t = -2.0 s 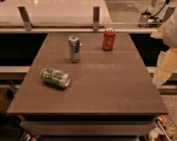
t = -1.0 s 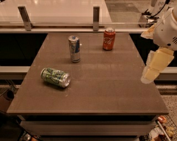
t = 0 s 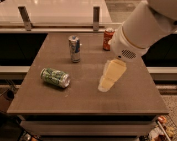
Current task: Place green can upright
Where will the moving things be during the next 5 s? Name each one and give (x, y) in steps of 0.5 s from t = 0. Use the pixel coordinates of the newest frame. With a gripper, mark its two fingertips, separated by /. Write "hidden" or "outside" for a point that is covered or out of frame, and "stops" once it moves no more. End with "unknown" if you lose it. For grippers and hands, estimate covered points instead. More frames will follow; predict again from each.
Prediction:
robot gripper: (102, 90)/(109, 43) (82, 92)/(90, 45) (73, 92)/(82, 45) (63, 88)/(73, 43) (54, 86)/(68, 45) (50, 87)/(68, 48) (46, 88)/(67, 52) (42, 90)/(65, 55) (43, 90)/(66, 56) (44, 90)/(67, 58) (46, 88)/(65, 62)

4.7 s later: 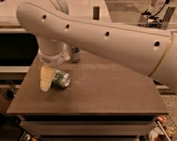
green can: (55, 78) (56, 77) (56, 76) (56, 75) (58, 73) (60, 71) (64, 68) (70, 65) (76, 63) (77, 60) (74, 58)
robot gripper: (45, 90)/(67, 59) (47, 87)/(64, 63) (49, 84)/(60, 67) (51, 81)/(58, 70) (53, 80)/(60, 69) (54, 78)/(61, 67) (59, 75)/(65, 65) (65, 72)/(70, 61) (72, 70)/(76, 59) (73, 67)/(76, 55) (71, 65)/(72, 52)

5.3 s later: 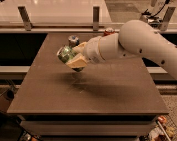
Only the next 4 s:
green can: (71, 58) (66, 63) (61, 66) (63, 65) (66, 66) (70, 68) (73, 69) stops
robot gripper: (68, 65)/(70, 52) (62, 70)/(66, 55) (58, 73)/(62, 58) (59, 73)/(65, 58) (62, 72)/(69, 59) (66, 74)/(74, 61) (69, 74)/(77, 62) (68, 74)/(77, 61) (68, 74)/(79, 61)

